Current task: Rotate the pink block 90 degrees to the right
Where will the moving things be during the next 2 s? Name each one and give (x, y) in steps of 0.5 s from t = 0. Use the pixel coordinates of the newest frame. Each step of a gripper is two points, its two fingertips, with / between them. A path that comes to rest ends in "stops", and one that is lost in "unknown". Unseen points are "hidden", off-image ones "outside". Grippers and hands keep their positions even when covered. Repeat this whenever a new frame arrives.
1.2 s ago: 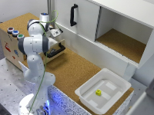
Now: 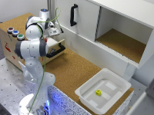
pink block: (45, 40) (45, 41) (46, 43) (47, 44) (47, 45)
gripper: (47, 38)/(44, 39) (47, 39)/(44, 39) (50, 41)/(47, 40) (50, 43)/(48, 41) (51, 42)/(47, 40)

